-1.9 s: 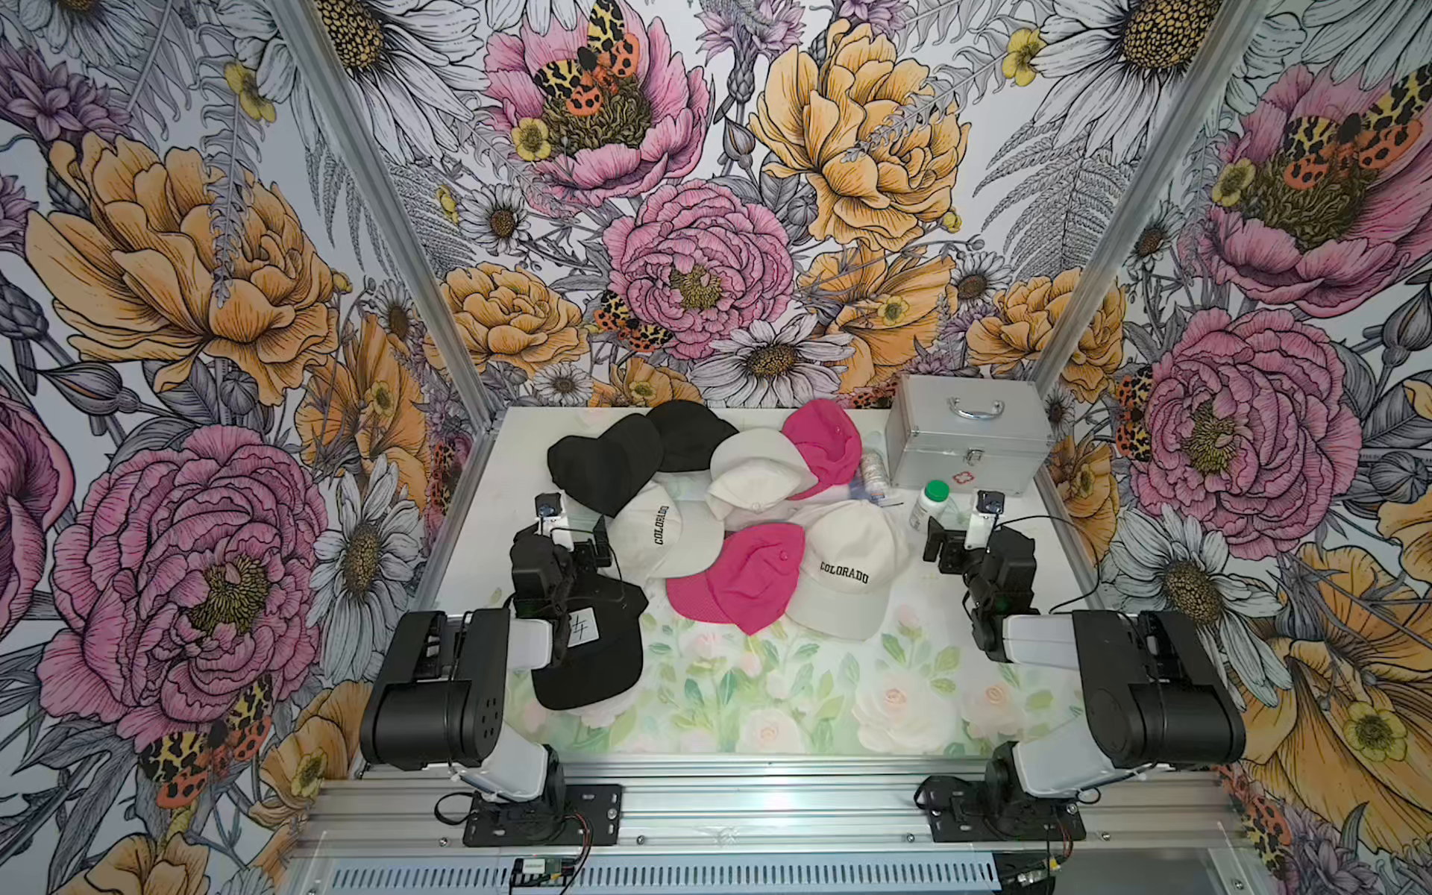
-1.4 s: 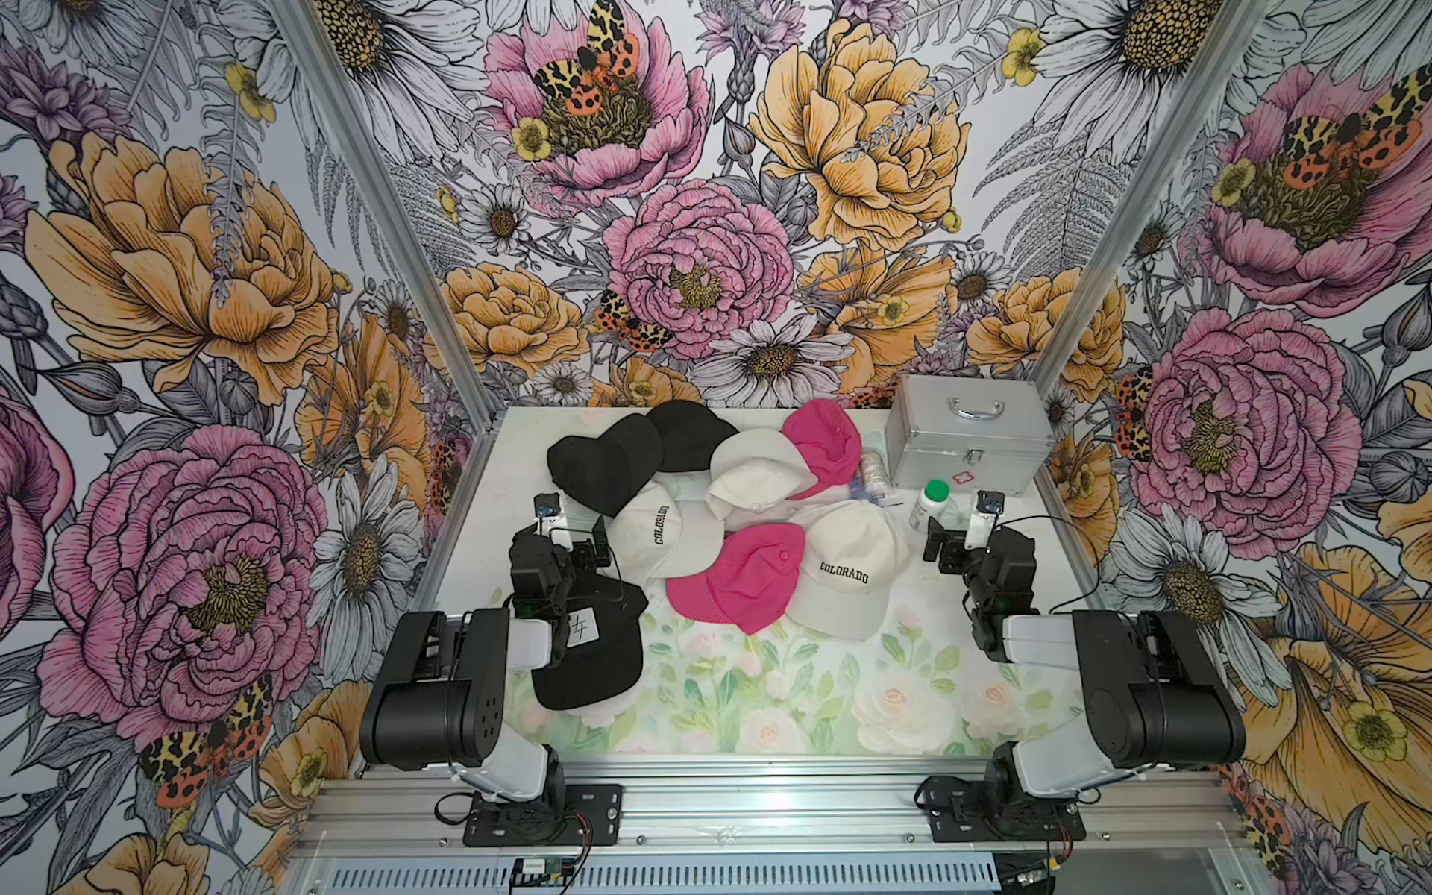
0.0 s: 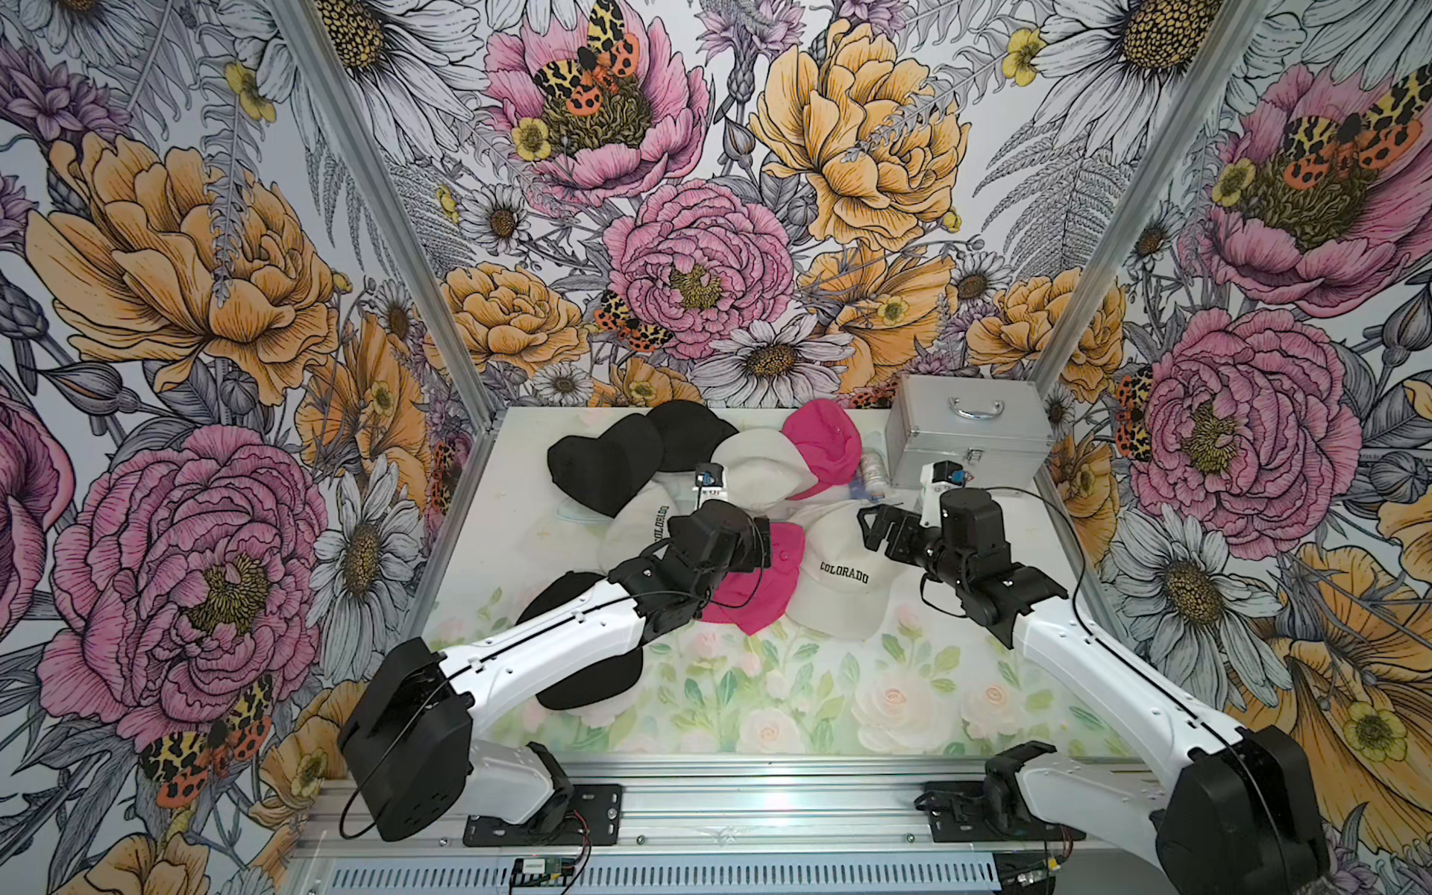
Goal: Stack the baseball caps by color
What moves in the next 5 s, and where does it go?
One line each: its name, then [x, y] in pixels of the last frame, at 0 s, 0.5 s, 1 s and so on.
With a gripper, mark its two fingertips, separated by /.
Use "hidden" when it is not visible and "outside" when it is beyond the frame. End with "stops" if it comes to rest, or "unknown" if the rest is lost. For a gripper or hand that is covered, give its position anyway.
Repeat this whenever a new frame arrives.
cream Colorado cap: [848, 571] [848, 571] [854, 573] [881, 581] [799, 620] stops
cream Colorado cap: [662, 533] [662, 533] [662, 532] [654, 528] [624, 526] stops
pink cap: [741, 575] [741, 575] [737, 576] [722, 582] [705, 582] [694, 573] stops
robot's left gripper: [708, 520]/[768, 522] [770, 565]/[824, 568] [819, 585]/[868, 592] [759, 580]/[806, 574] [740, 566]/[786, 560] [822, 641]/[869, 675] [798, 652]/[841, 681] stops
robot's right gripper: [860, 514]/[907, 528] [856, 519]/[910, 528] [863, 516]/[878, 517] [897, 527]/[908, 527] [804, 560]/[827, 558] [809, 518]/[852, 517] [777, 563]/[807, 553] [783, 558]/[798, 550] [781, 555]/[816, 544] [785, 573]/[795, 570] [795, 563]/[795, 562]

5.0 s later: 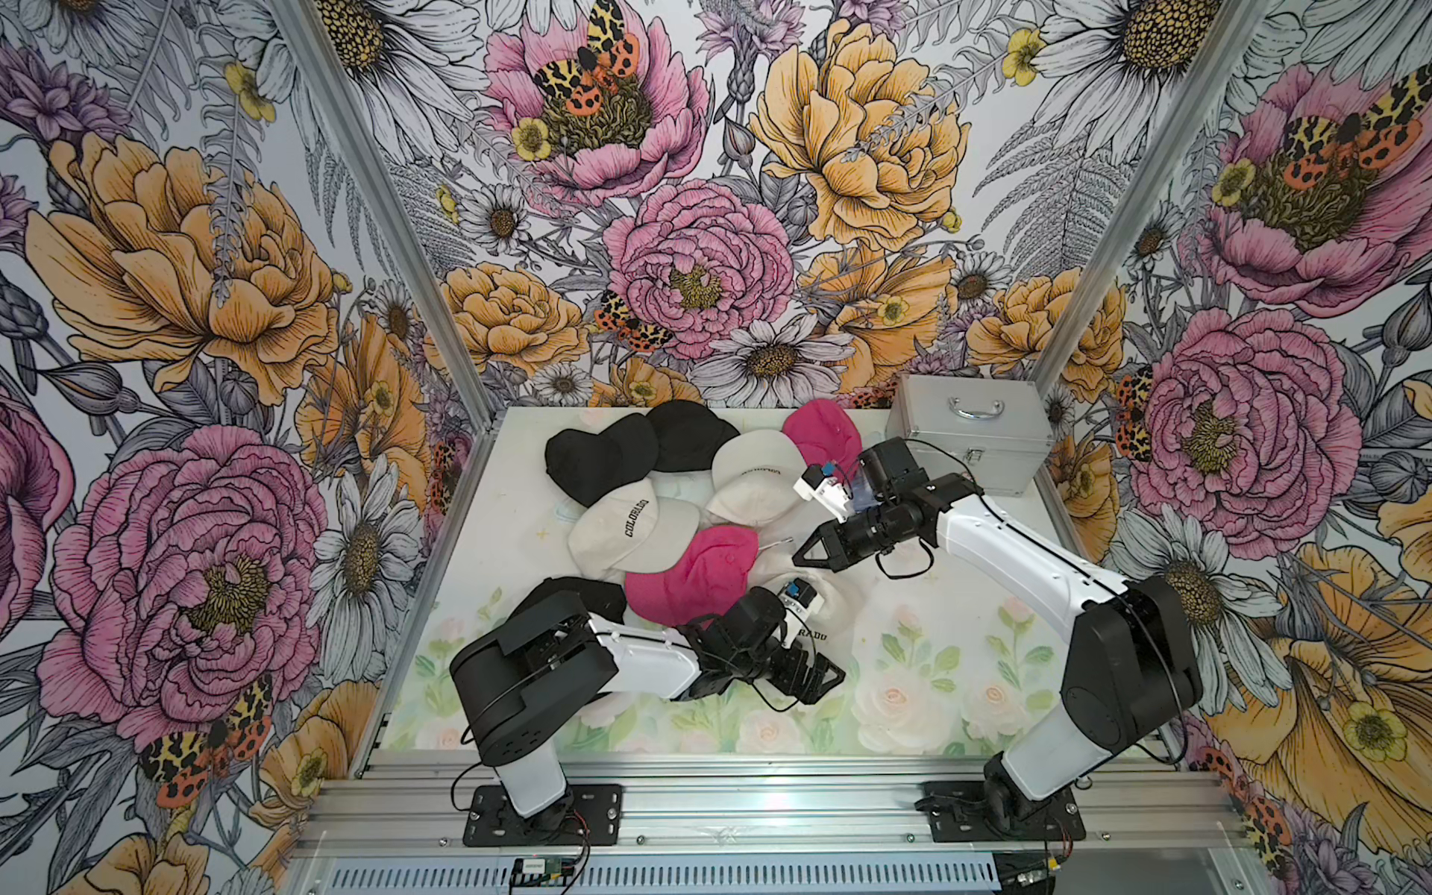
cream Colorado cap: [633, 528] [633, 528] [636, 527] [639, 527] [642, 526] [640, 526] [638, 526] [641, 517] [640, 502] [631, 470] [718, 456]
robot's left gripper: [801, 650]/[842, 678] [737, 592]/[777, 601] [663, 584]/[703, 566] [630, 574]/[665, 541] [647, 554]/[683, 524] [647, 571]/[677, 531] [625, 578]/[643, 542] [632, 557]/[643, 534] [646, 512]/[647, 510] [642, 489]/[645, 488] [722, 471]/[726, 472]
robot's right gripper: [795, 563]/[795, 562] [815, 552]/[815, 552] [842, 530]/[843, 529] [802, 545]/[803, 542] [794, 490]/[839, 463] [802, 488]/[856, 491] [823, 468]/[877, 477] [828, 469]/[881, 479] [833, 468]/[885, 479] [850, 463]/[904, 469] [888, 466]/[948, 462]

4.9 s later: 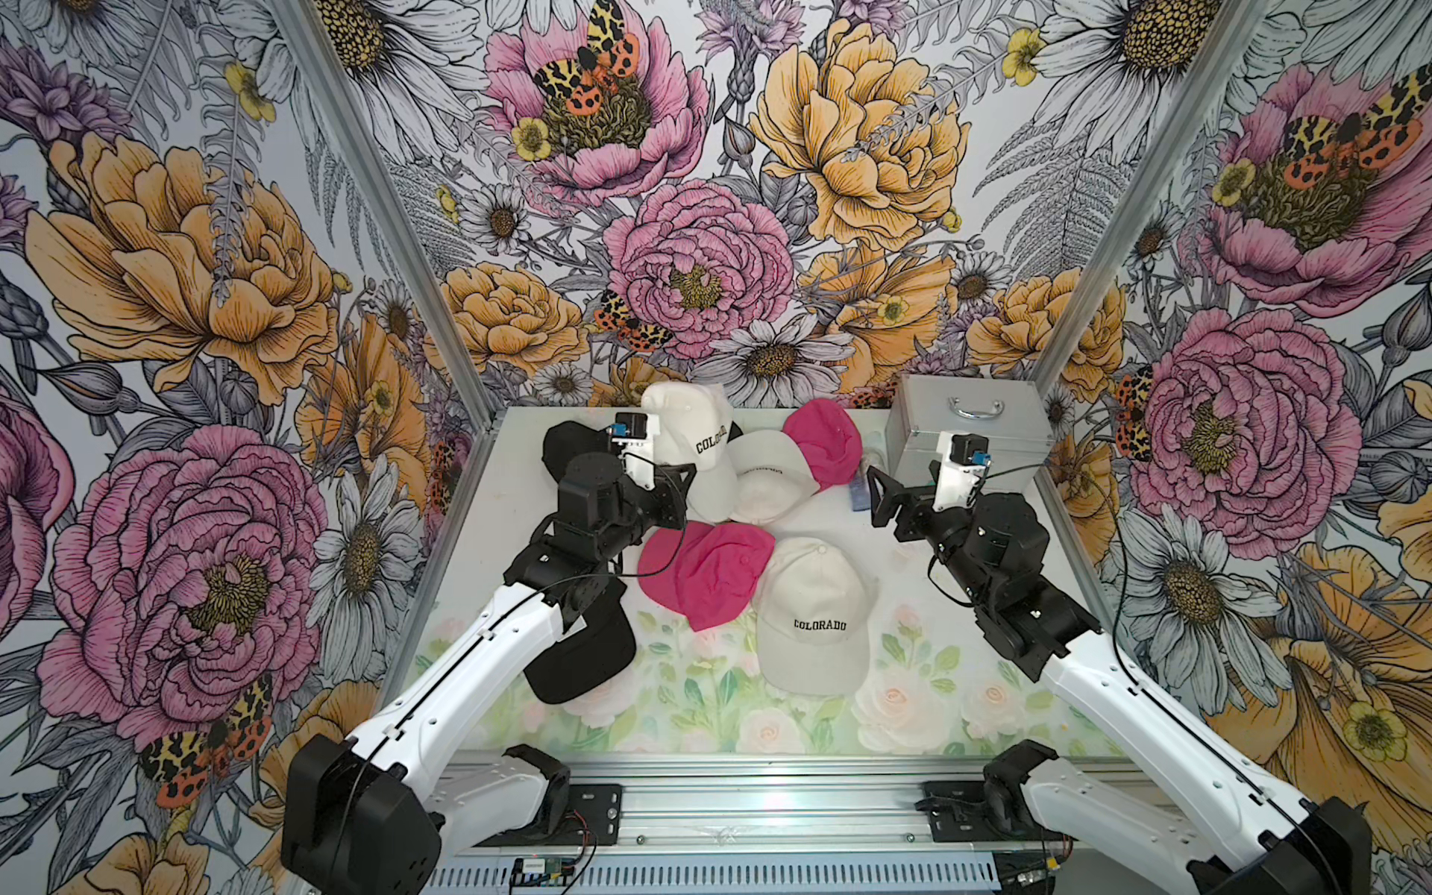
cream Colorado cap: [696, 447] [808, 488] [835, 515] [821, 517] [814, 512] [797, 512] [785, 506] [773, 501] [768, 497] [790, 531] [794, 583]
robot's left gripper: [693, 468]/[697, 468] [772, 517]/[774, 520] [774, 528]/[774, 533] [764, 503]/[764, 508] [754, 498]/[754, 502] [753, 489]/[753, 494] [731, 475]/[731, 479] [739, 480]/[739, 484] [731, 477]/[732, 481] [720, 444]/[729, 477] [737, 426]/[762, 493]
robot's right gripper: [873, 469]/[932, 465] [860, 502]/[906, 471] [857, 526]/[890, 465] [838, 559]/[847, 492] [834, 574]/[834, 505] [803, 578]/[800, 520] [813, 595]/[809, 542] [808, 569]/[812, 513] [802, 538]/[802, 536] [814, 545]/[814, 543] [808, 581]/[808, 579]

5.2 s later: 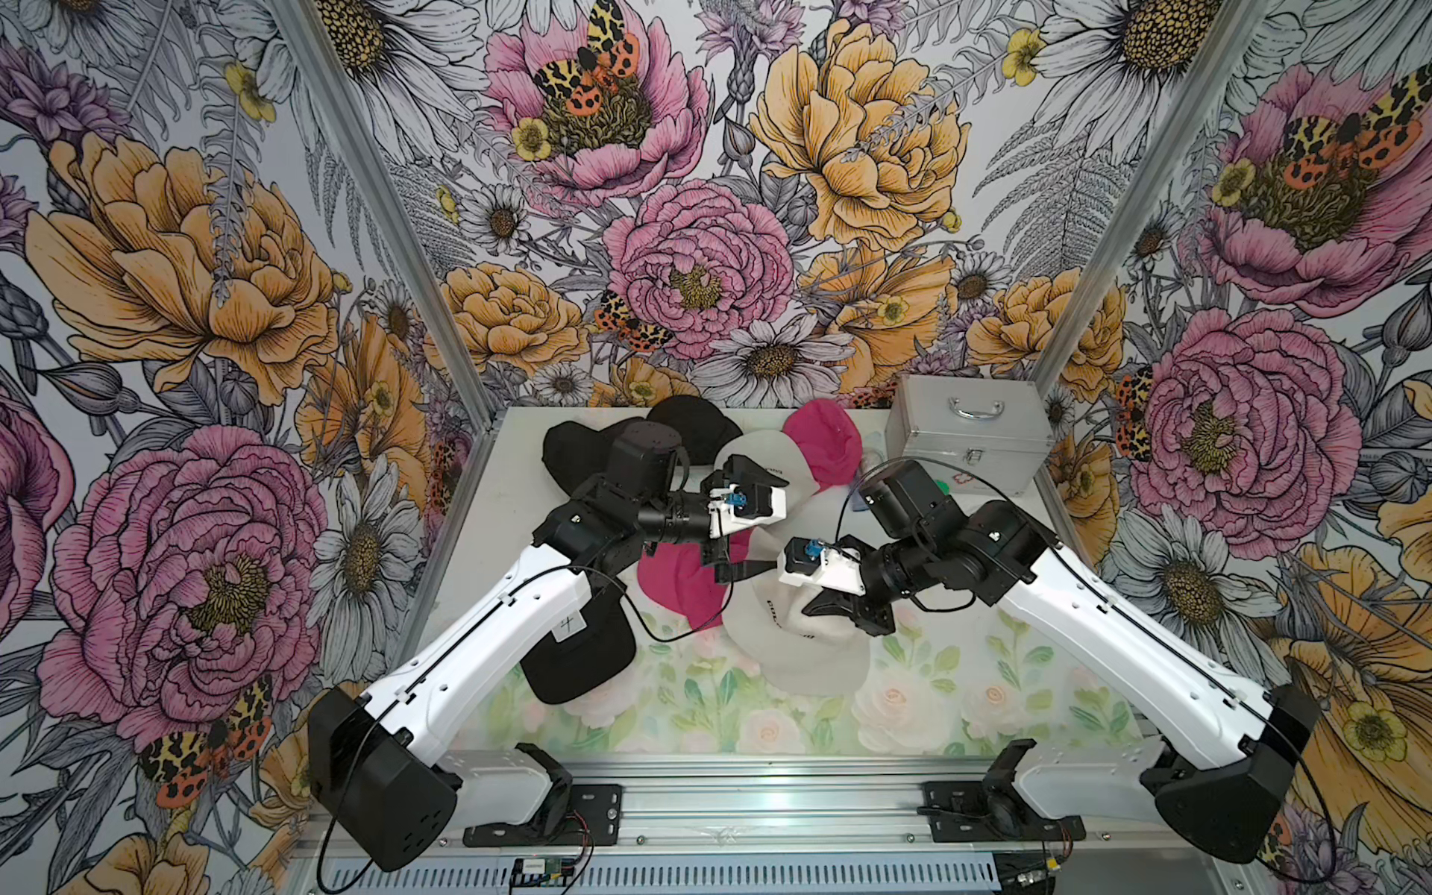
cream Colorado cap: [792, 604] [791, 599] [788, 597] [782, 596] [811, 592] [826, 609] [820, 616] stops
robot's left gripper: [786, 487]/[789, 563] [785, 545]/[775, 605] [766, 566]/[766, 568] [751, 554]/[751, 556] [816, 571]/[817, 573] [801, 582]/[803, 582] [786, 571]/[787, 572] [788, 578]/[789, 578] [762, 578]/[778, 582] [734, 530]/[787, 548] [703, 542]/[756, 537]
robot's right gripper: [806, 611]/[806, 609] [810, 623]/[809, 621] [816, 624]/[812, 601] [832, 614]/[830, 601] [862, 604]/[863, 602] [882, 592]/[884, 591] [874, 601]/[875, 600] [871, 618]/[872, 617] [853, 589]/[871, 581] [855, 551]/[910, 541] [848, 561]/[898, 570]

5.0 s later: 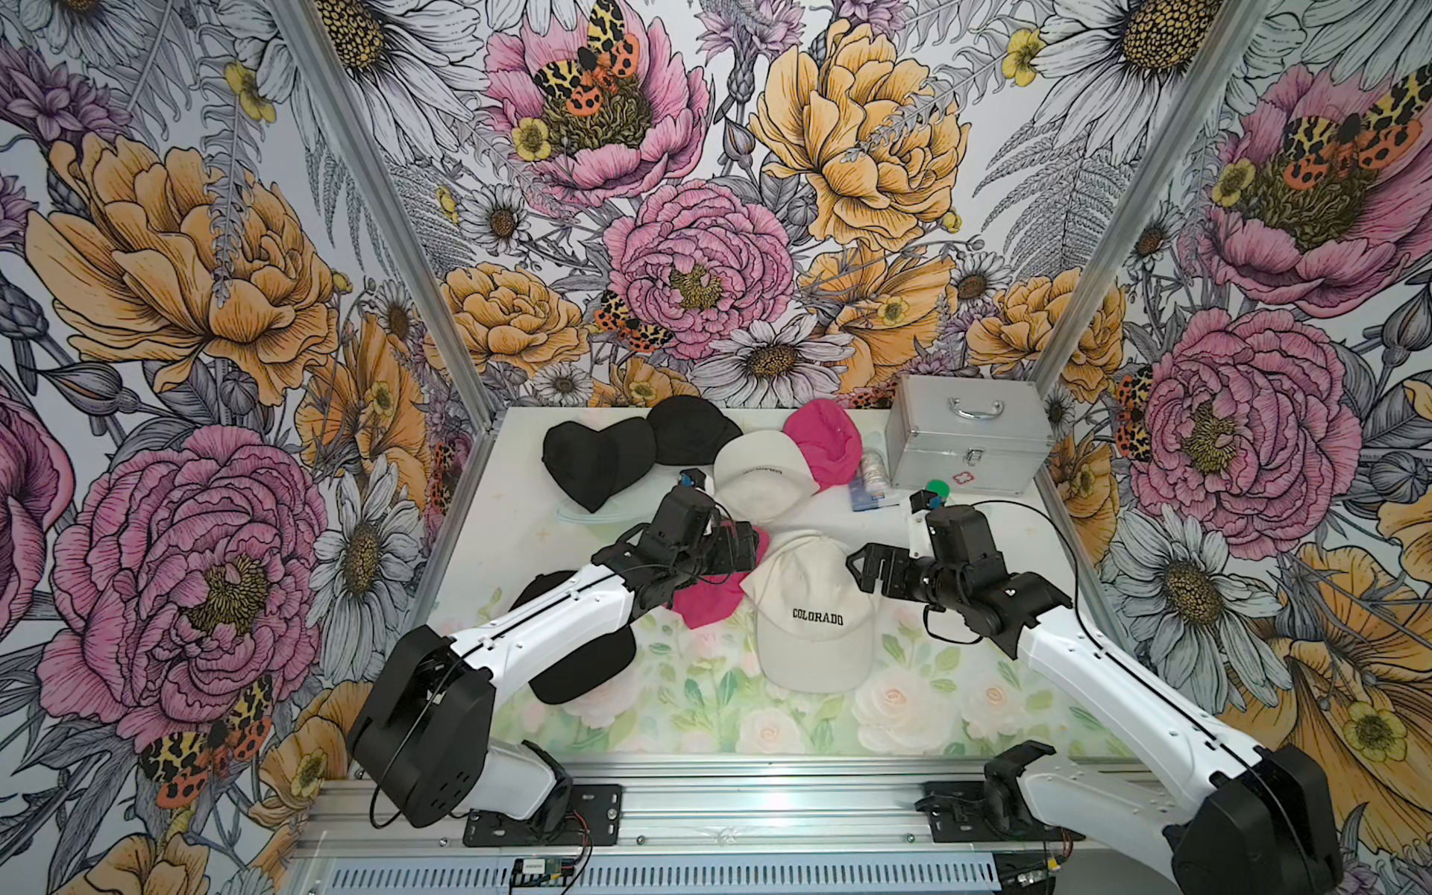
off-white cap: [761, 477] [761, 477] [761, 477] [761, 477] [762, 475] [771, 463] [777, 453] [781, 454] [785, 461] [786, 467] [790, 479]
robot's left gripper: [708, 543]/[760, 539] [785, 582]/[834, 585] [767, 587]/[814, 582] [709, 519]/[755, 504] [704, 503]/[744, 488] [718, 507]/[749, 488] [744, 469]/[745, 469] [740, 439]/[741, 439] [743, 409]/[743, 410] [789, 413]/[790, 413] [775, 414]/[775, 415]
robot's right gripper: [847, 561]/[897, 570] [817, 548]/[859, 557] [817, 563]/[861, 574] [854, 527]/[903, 545] [903, 522]/[951, 548] [906, 522]/[956, 547] [898, 524]/[946, 546] [886, 504]/[936, 520] [834, 486]/[881, 482] [774, 447]/[817, 444] [803, 447]/[806, 447]

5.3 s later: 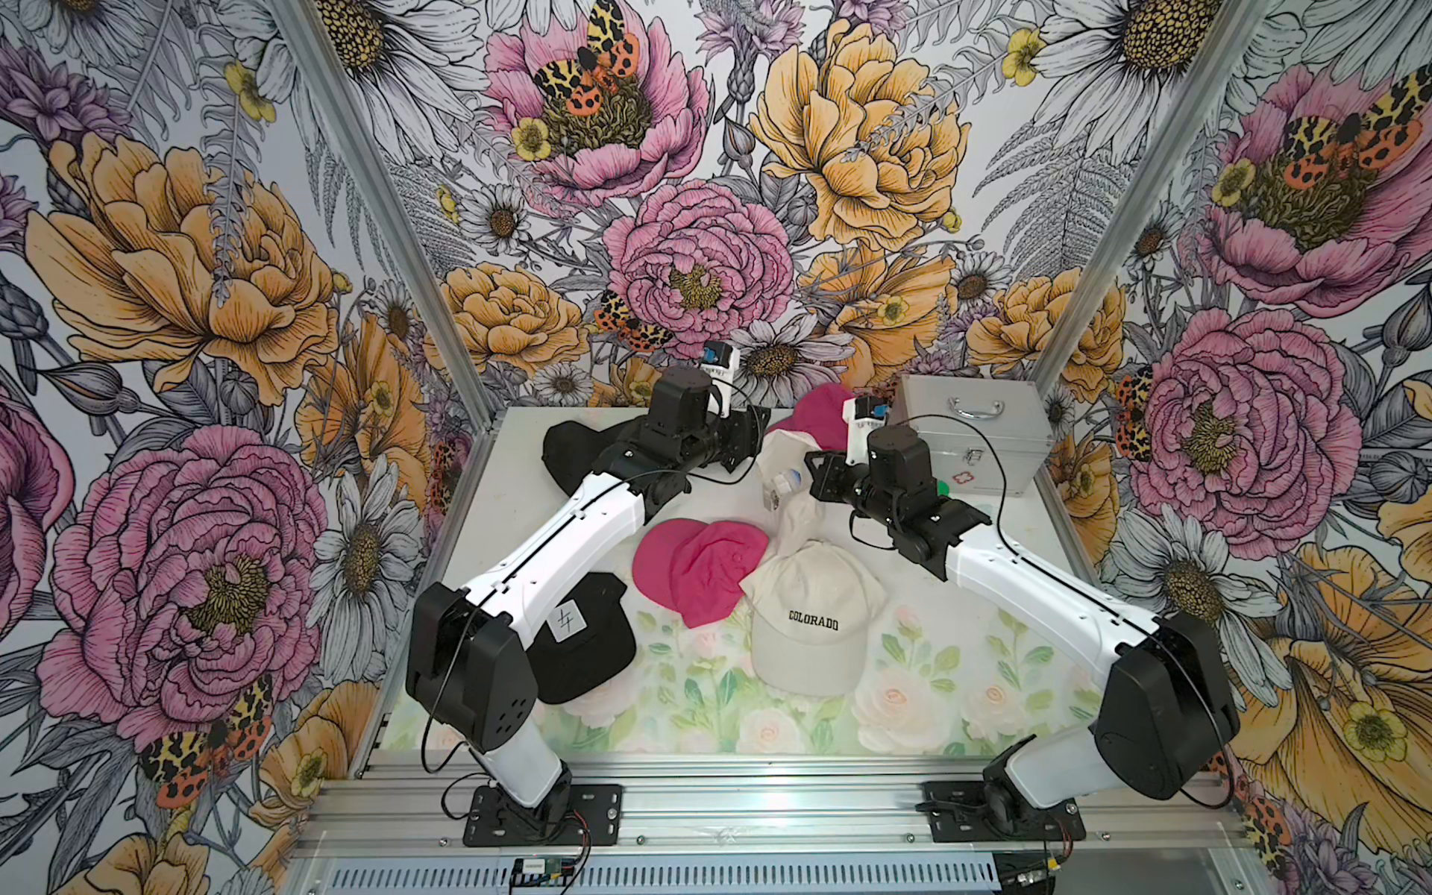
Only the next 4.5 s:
off-white cap: [792, 486] [797, 481] [797, 477] [773, 462] [757, 452] [775, 492] [793, 519] [797, 528] [790, 530] [797, 506]
robot's left gripper: [725, 405]/[767, 413] [772, 466]/[817, 507] [820, 487]/[829, 496] [796, 483]/[797, 484] [772, 491]/[773, 493] [774, 533]/[774, 536] [779, 568]/[778, 570] [777, 566]/[776, 568] [775, 537]/[768, 573] [720, 463]/[759, 521]
robot's right gripper: [808, 457]/[811, 457] [821, 458]/[824, 461] [831, 464]/[833, 467] [849, 444]/[888, 473] [854, 457]/[909, 456] [814, 519]/[856, 474] [796, 552]/[811, 486] [782, 564]/[782, 524] [790, 544]/[790, 541] [808, 489]/[809, 487]

